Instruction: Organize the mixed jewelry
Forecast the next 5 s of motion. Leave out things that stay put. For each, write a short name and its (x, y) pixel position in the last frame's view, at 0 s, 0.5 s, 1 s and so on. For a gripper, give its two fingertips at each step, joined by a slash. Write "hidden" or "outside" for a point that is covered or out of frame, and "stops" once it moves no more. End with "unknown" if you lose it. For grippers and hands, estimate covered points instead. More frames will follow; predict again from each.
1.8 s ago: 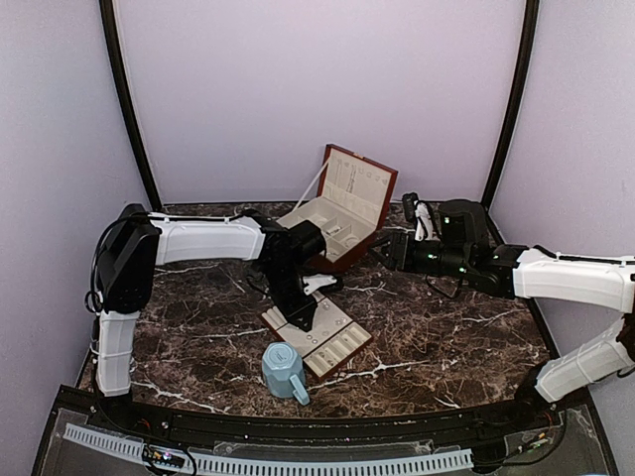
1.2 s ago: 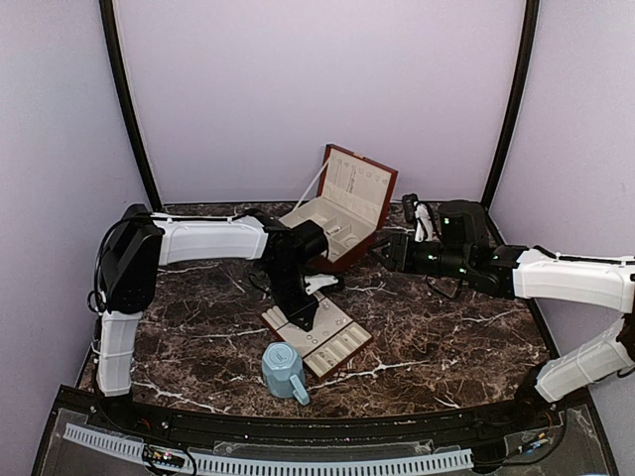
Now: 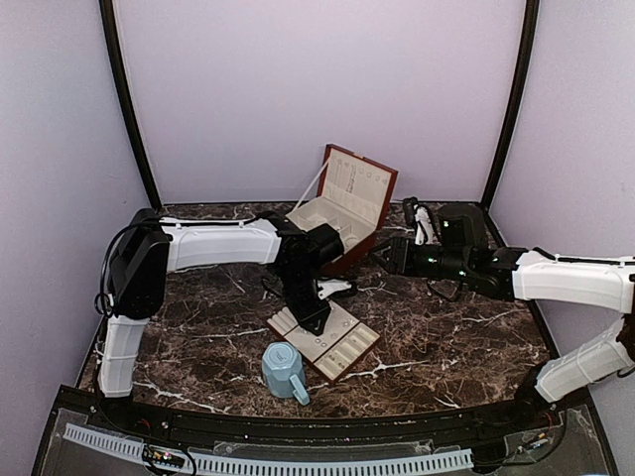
small stud earring: (438, 303) (438, 303) (438, 303) (438, 303) (438, 303) (438, 303) (438, 303) (437, 303) (432, 295) (424, 282) (400, 284)
robot's left gripper: (315, 328)/(320, 335) (317, 325)/(324, 335) (307, 297)/(321, 310) (243, 233)/(267, 239) (172, 216)/(198, 210) (165, 213)/(191, 210) (165, 212)/(191, 209) (164, 210)/(190, 207) (164, 210)/(190, 207) (164, 211)/(190, 208) (161, 205)/(188, 203)
robot's right gripper: (368, 253)/(383, 255) (370, 251)/(384, 253) (371, 254)/(387, 256) (413, 266)/(430, 270) (437, 270)/(451, 273) (440, 290)/(449, 291) (441, 298)/(447, 299) (438, 301)/(444, 301) (438, 298)/(440, 298) (427, 279)/(429, 279) (399, 284)/(400, 285)

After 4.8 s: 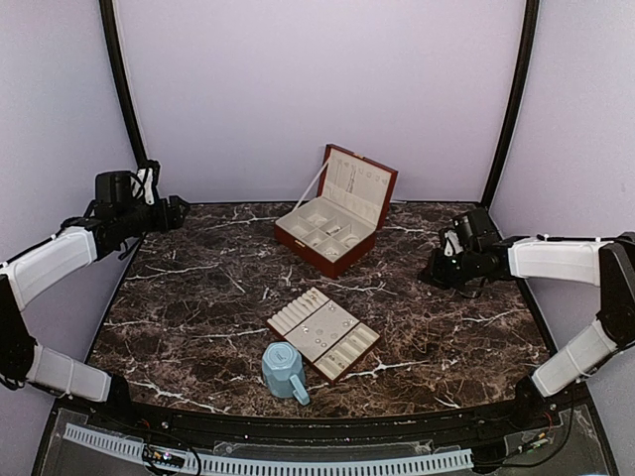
small stud earring: (419, 278) (379, 291) (346, 303) (339, 304) (334, 304) (334, 305) (335, 308) (337, 302) (339, 288) (343, 274) (342, 262)
robot's left gripper: (162, 208)/(189, 206) (162, 203)/(188, 202) (156, 194)/(183, 193) (155, 193)/(181, 192) (155, 193)/(181, 192) (155, 194)/(181, 192) (155, 194)/(181, 192) (155, 193)/(181, 192) (177, 199)/(200, 206) (244, 239)/(263, 260) (300, 265)/(318, 287)
robot's right gripper: (419, 277)/(420, 277) (370, 289)/(372, 290) (345, 299)/(346, 299) (337, 303)/(338, 303) (336, 305)/(337, 306) (336, 305)/(337, 305) (337, 307)/(338, 308) (338, 308)/(340, 309) (340, 289)/(341, 290) (344, 269)/(345, 270) (343, 257)/(343, 258)

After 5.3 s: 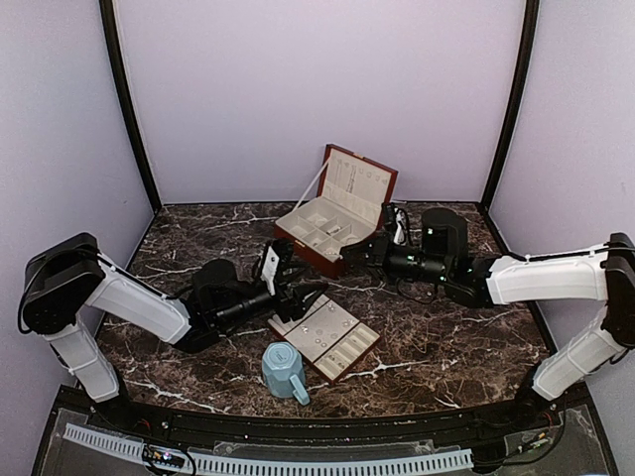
small stud earring: (340, 256) (336, 249) (334, 250) (332, 250) (331, 255) (331, 263) (338, 282) (339, 301) (337, 307) stops
robot's left gripper: (311, 265)/(327, 285) (328, 260)/(338, 272) (334, 255)/(340, 260) (335, 254)/(338, 257) (337, 257)/(338, 257) (335, 267)/(337, 270) (292, 277)/(309, 297) (237, 246)/(256, 253) (231, 247)/(250, 253) stops
robot's right gripper: (341, 253)/(342, 254) (336, 245)/(337, 245) (334, 248)/(335, 249) (332, 249)/(333, 250) (332, 249)/(333, 250) (332, 259)/(333, 260) (340, 272)/(340, 273) (341, 300)/(342, 301) (340, 307)/(341, 308) stops

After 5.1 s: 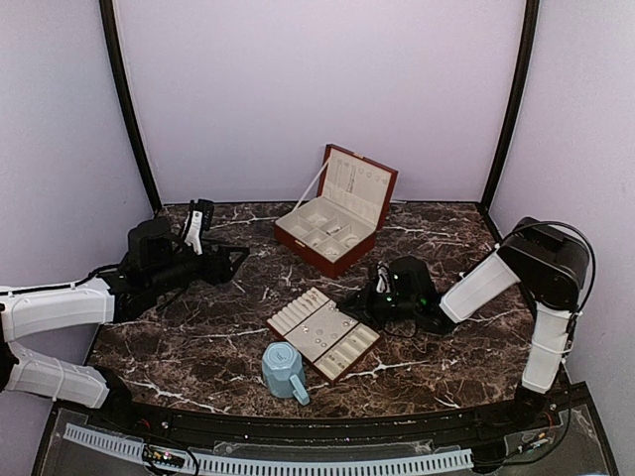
robot's left gripper: (228, 244)/(247, 250) (227, 244)/(246, 250) (227, 244)/(246, 250) (226, 245)/(245, 251) (225, 243)/(244, 250) (223, 243)/(243, 249) (222, 243)/(242, 249) (222, 244)/(241, 249) (220, 246)/(241, 251) (204, 237)/(234, 240) (180, 238)/(209, 234)
robot's right gripper: (339, 306)/(340, 307) (341, 306)/(342, 307) (339, 307)/(340, 308) (339, 308)/(340, 309) (341, 307)/(344, 310) (345, 305)/(350, 308) (335, 297)/(337, 298) (339, 309)/(340, 310) (337, 304)/(342, 305) (351, 272)/(371, 277) (397, 273)/(423, 280)

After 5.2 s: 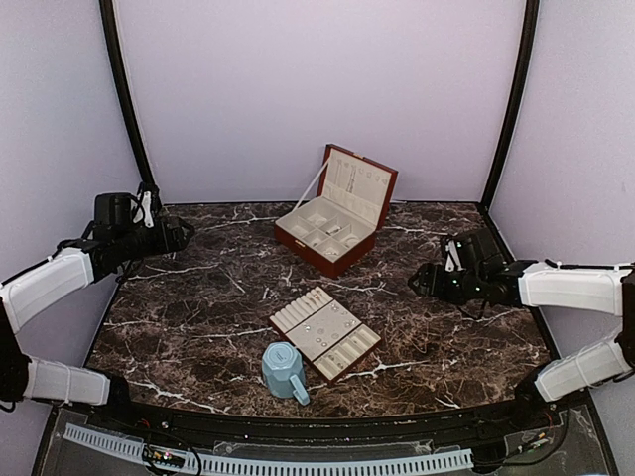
robot's left gripper: (165, 235)/(194, 230) (149, 228)/(178, 227) (149, 229)/(178, 228) (149, 229)/(178, 228) (150, 229)/(179, 228) (151, 229)/(180, 228) (162, 226)/(187, 226) (213, 227)/(235, 233) (298, 266)/(316, 271) (316, 288)/(329, 290) (325, 290)/(333, 291)
robot's right gripper: (409, 282)/(434, 289) (407, 303)/(427, 307) (419, 287)/(434, 290) (425, 279)/(437, 281) (430, 280)/(438, 281) (430, 280)/(435, 280) (431, 280)/(433, 280) (424, 272)/(426, 272) (371, 271)/(373, 271) (341, 282)/(342, 282) (337, 279)/(338, 279)

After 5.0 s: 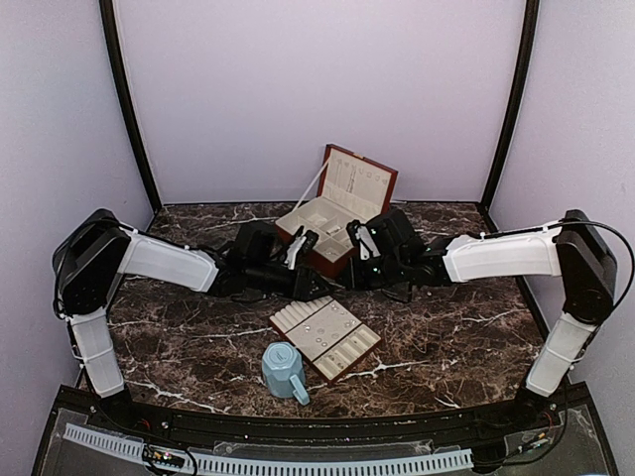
small stud earring: hidden (332, 287) (332, 287) (331, 288) (320, 277) (318, 263) (317, 262) (317, 261) (316, 261) (319, 264) (324, 271)
robot's left gripper: (325, 290)/(333, 291) (327, 290)/(333, 291) (331, 289)/(332, 289) (329, 291)/(330, 292) (317, 284)/(318, 284) (314, 269)/(315, 270) (315, 267)/(315, 267) (314, 266)/(314, 266) (313, 266)/(313, 266) (313, 267)/(313, 267) (290, 256)/(301, 267)
robot's right gripper: (337, 279)/(338, 279) (335, 282)/(336, 282) (334, 283)/(335, 283) (330, 281)/(338, 281) (343, 254)/(359, 258) (340, 249)/(346, 255) (319, 255)/(323, 259) (315, 261)/(318, 263) (316, 261)/(317, 262) (316, 261)/(317, 262) (327, 274)/(328, 274)

